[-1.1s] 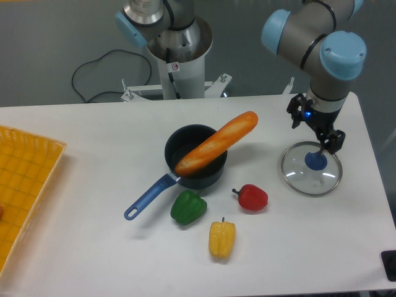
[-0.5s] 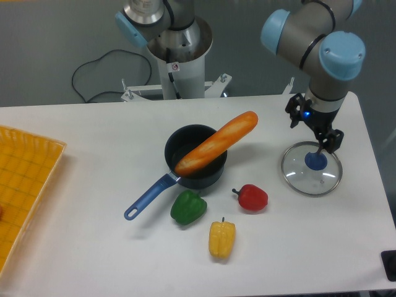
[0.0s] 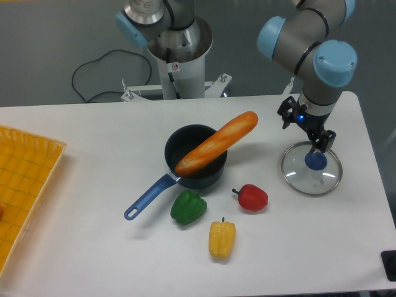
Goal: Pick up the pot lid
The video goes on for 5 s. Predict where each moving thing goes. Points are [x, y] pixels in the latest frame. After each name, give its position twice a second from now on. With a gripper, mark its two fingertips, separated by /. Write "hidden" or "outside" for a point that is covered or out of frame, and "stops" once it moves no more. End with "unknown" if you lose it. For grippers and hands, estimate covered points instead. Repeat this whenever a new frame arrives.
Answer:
gripper: [310, 151]/[285, 129] [324, 142]/[294, 127] [337, 147]/[305, 135] [342, 154]/[309, 147] [336, 161]/[303, 155] [333, 164]/[301, 158] [331, 164]/[299, 158] [331, 164]/[300, 158] [330, 164]/[300, 158] [329, 165]/[301, 159] [326, 167]/[300, 162]

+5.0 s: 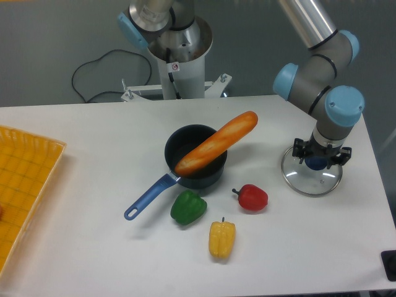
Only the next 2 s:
glass pot lid with blue knob: [311, 168] [311, 168] [311, 168] [312, 163] [304, 152]
gripper: [326, 167]/[300, 162] [324, 167]/[302, 163] [323, 166]/[303, 163] [324, 162]/[304, 158] [315, 150]/[295, 146]

